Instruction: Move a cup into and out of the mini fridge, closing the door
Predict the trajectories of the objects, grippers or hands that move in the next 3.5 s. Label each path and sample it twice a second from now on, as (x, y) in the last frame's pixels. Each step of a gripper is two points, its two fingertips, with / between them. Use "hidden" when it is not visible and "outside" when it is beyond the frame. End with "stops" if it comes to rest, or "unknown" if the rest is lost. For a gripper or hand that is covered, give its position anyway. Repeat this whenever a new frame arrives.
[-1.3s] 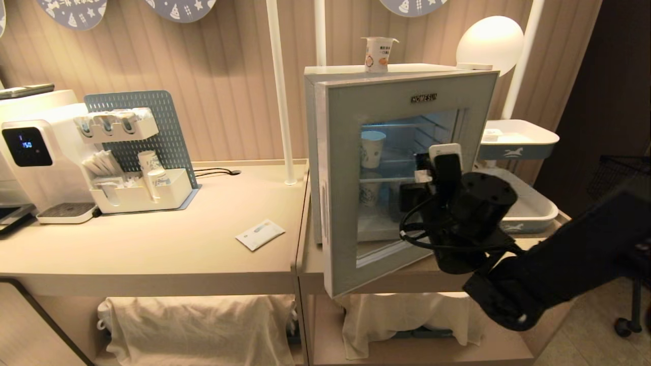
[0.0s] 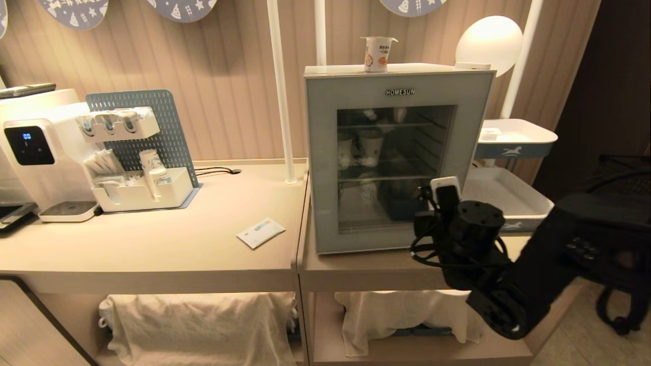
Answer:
robot's right gripper: (434, 194)/(435, 193) outside/(396, 12) outside outside outside outside outside outside

